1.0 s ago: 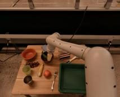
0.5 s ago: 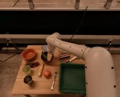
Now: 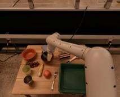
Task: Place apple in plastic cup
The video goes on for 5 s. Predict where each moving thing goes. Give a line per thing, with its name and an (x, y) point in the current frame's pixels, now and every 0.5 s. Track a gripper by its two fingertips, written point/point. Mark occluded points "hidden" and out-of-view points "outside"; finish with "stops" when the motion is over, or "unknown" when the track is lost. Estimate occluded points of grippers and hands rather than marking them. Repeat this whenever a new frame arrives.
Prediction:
red apple: (47, 74) (47, 74) (47, 74) (47, 74) (47, 74) (47, 74) (47, 74) (47, 74) (47, 73) (40, 68) (36, 65)
robot's right gripper: (48, 61)/(48, 51) (48, 61)/(48, 51) (48, 61)/(48, 51) (48, 64)/(47, 54) (46, 72)/(45, 60) (45, 75)/(44, 64) (47, 78)/(46, 67) (47, 79)/(46, 70) (46, 75)/(46, 73) (41, 70)/(41, 69) (35, 67)/(35, 66)

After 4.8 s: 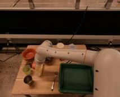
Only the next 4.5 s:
red apple: (35, 65) (36, 65) (35, 65) (30, 66) (28, 65) (25, 65) (22, 66) (20, 67) (21, 68) (22, 69)
green plastic cup: (27, 70) (27, 70) (27, 70) (24, 70) (23, 71) stops
robot's right gripper: (36, 67)/(35, 66) (35, 67)/(35, 66) (36, 67)/(36, 66) (29, 68)/(29, 67) (28, 67)/(27, 66) (26, 67)/(26, 66) (22, 68)/(22, 67) (22, 72)/(19, 65) (23, 74)/(19, 63) (23, 73)/(18, 62)

